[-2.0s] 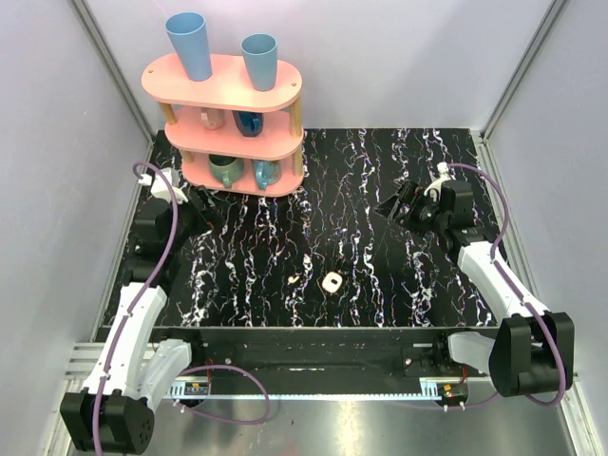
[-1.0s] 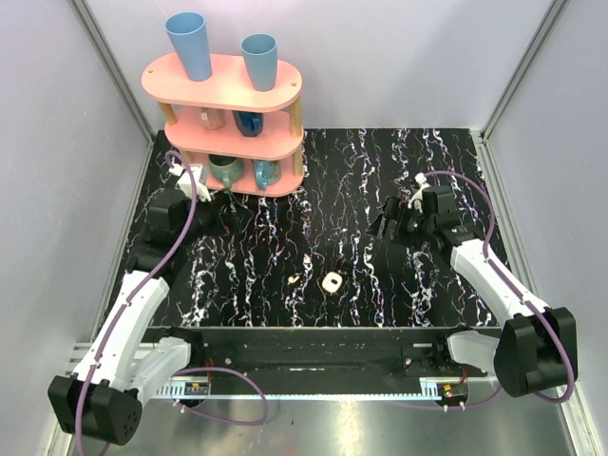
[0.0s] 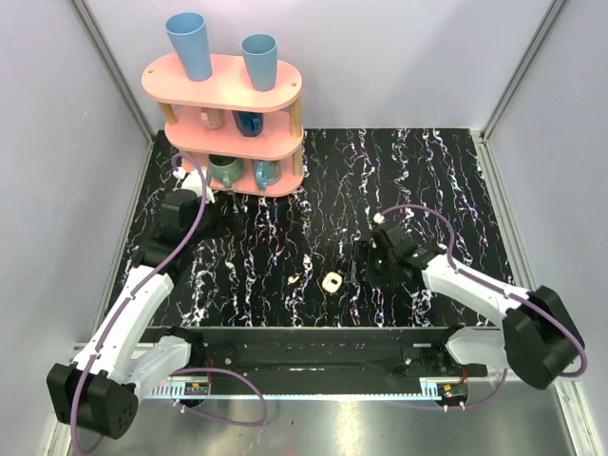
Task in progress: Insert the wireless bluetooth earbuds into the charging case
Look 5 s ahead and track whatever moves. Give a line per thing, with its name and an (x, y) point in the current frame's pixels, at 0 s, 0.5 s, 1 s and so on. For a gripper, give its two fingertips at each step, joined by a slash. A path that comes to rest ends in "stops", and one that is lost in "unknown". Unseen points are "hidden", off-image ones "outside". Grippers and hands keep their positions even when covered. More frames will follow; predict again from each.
cream earbud charging case: (332, 282) (332, 282) (332, 282) (336, 285) (336, 285) (336, 285) (336, 285) (331, 275) (322, 219) (311, 193) (309, 193)
left gripper: (241, 231)/(241, 209) (241, 231)/(241, 209) (241, 231)/(241, 209) (241, 231)/(241, 209) (241, 231)/(241, 209) (241, 231)/(241, 209) (241, 231)/(241, 209) (236, 232)/(234, 210) (256, 242)/(264, 219) (291, 250)/(303, 222) (305, 252)/(315, 222)
right gripper: (350, 276)/(359, 284) (329, 279)/(345, 281) (326, 277)/(346, 280) (323, 280)/(348, 283) (322, 282)/(348, 284) (323, 282)/(347, 283) (326, 283)/(346, 283) (322, 273)/(341, 274) (315, 213)/(329, 220) (308, 183)/(319, 195) (306, 182)/(316, 195)

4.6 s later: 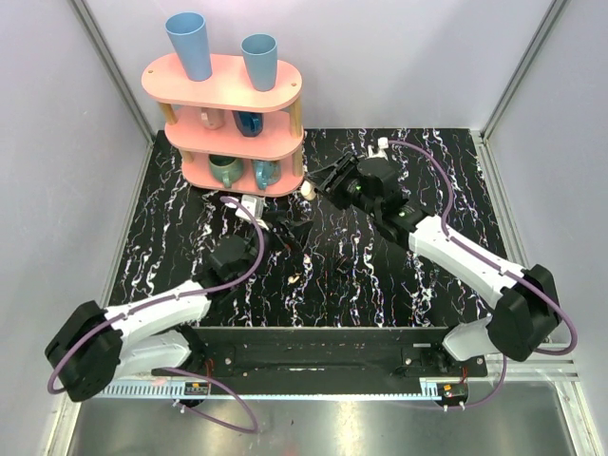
left gripper: (300, 252)/(313, 222) (306, 253)/(317, 222) (312, 253)/(320, 222) (316, 241)/(315, 216) (318, 220)/(302, 205) (317, 209)/(298, 200) (315, 205)/(297, 198) (315, 204)/(297, 198) (314, 204)/(297, 198) stops
right gripper: (306, 179)/(316, 192) (306, 183)/(316, 195) (305, 186)/(316, 199) (305, 188)/(316, 201) stops

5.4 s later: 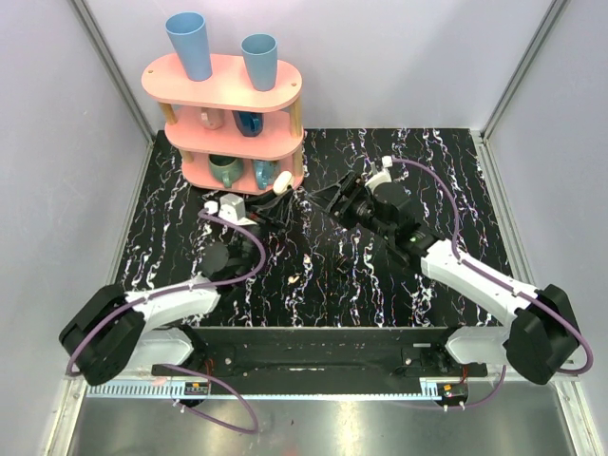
cream earbud charging case: (282, 182) (282, 199) (296, 227) (300, 227) (300, 225) (299, 224) (298, 224) (299, 226) (298, 226) (286, 227) (281, 226)
left gripper: (291, 190)/(276, 189) (288, 208)/(279, 201) (298, 236)/(293, 223) (302, 235)/(296, 224) (303, 234)/(296, 223) (302, 234)/(295, 221) (302, 235)/(295, 223) (301, 239)/(295, 226) (300, 240)/(295, 228) (289, 241)/(283, 229) (284, 241)/(278, 229)
right gripper: (310, 196)/(321, 208) (321, 200)/(337, 214) (323, 222)/(341, 231) (317, 228)/(329, 236) (309, 225)/(313, 234) (304, 224)/(308, 232) (300, 220)/(306, 227) (297, 213)/(305, 220) (301, 196)/(312, 205) (333, 196)/(346, 205) (310, 236)/(321, 242)

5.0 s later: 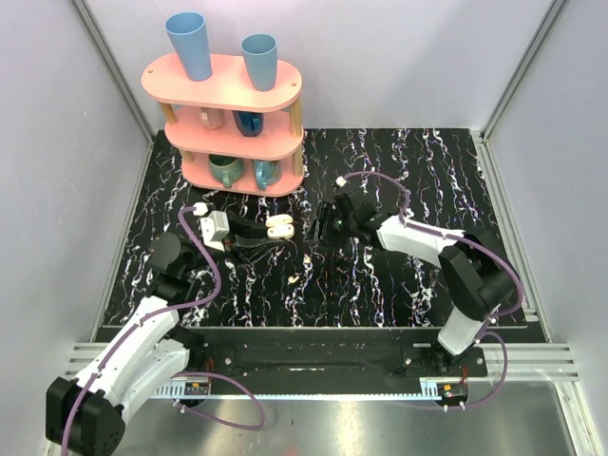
right gripper: (308, 238)/(319, 244) (306, 248)/(317, 253) (306, 256)/(316, 261) (305, 260)/(316, 263) (303, 261)/(315, 264) (302, 262)/(314, 265) (302, 263)/(313, 265) (302, 265)/(313, 266) (303, 265)/(312, 266) (310, 262)/(319, 263) (320, 258)/(328, 259)

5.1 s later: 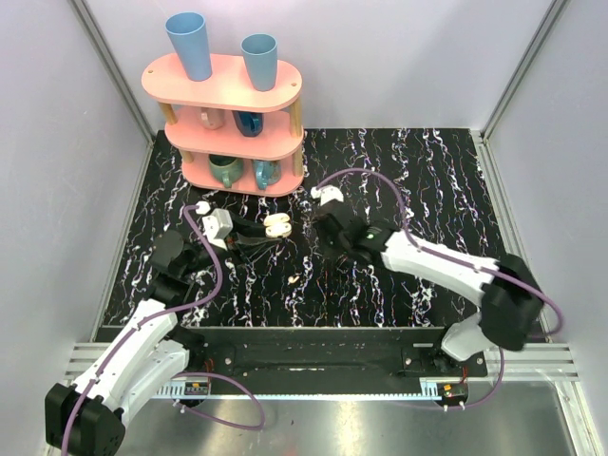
cream earbud charging case: (277, 225) (275, 221) (273, 217) (273, 217) (258, 206) (253, 203) (251, 203) stops
left gripper: (281, 239)/(275, 228) (280, 235)/(273, 224) (278, 231)/(271, 221) (278, 231)/(271, 220) (265, 219)/(255, 212) (260, 216)/(250, 209) stops
right gripper: (323, 256)/(331, 258) (338, 269)/(346, 269) (352, 281)/(361, 279) (354, 276)/(363, 273) (334, 275)/(343, 271) (322, 269)/(331, 265) (315, 262)/(324, 259) (314, 259)/(325, 260) stops

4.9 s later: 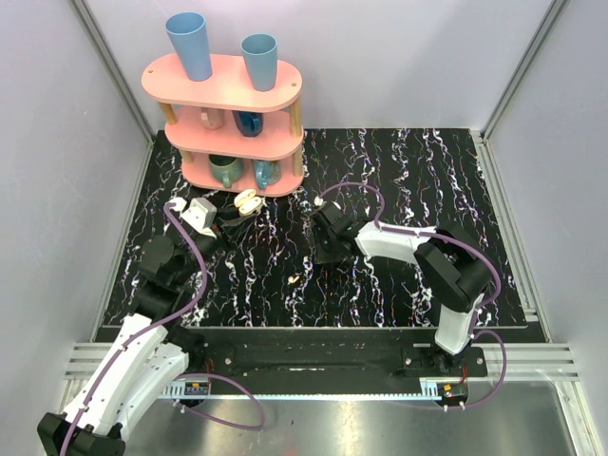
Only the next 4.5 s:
cream earbud charging case: (248, 201) (248, 201) (249, 201) (249, 201) (249, 201) (249, 201) (251, 202) (256, 203) (264, 206) (267, 208)
left gripper: (257, 214)/(246, 207) (257, 214)/(246, 207) (257, 214)/(247, 207) (257, 214)/(247, 207) (257, 214)/(247, 207) (257, 214)/(247, 207) (259, 214)/(248, 208) (264, 216)/(252, 209) (271, 219)/(259, 211) (274, 220)/(263, 213)
right gripper: (317, 262)/(327, 263) (323, 256)/(332, 257) (321, 254)/(332, 254) (322, 256)/(331, 255) (322, 256)/(330, 255) (322, 256)/(330, 255) (325, 241)/(333, 241) (319, 219)/(326, 221) (290, 202)/(296, 208) (265, 194)/(270, 201)

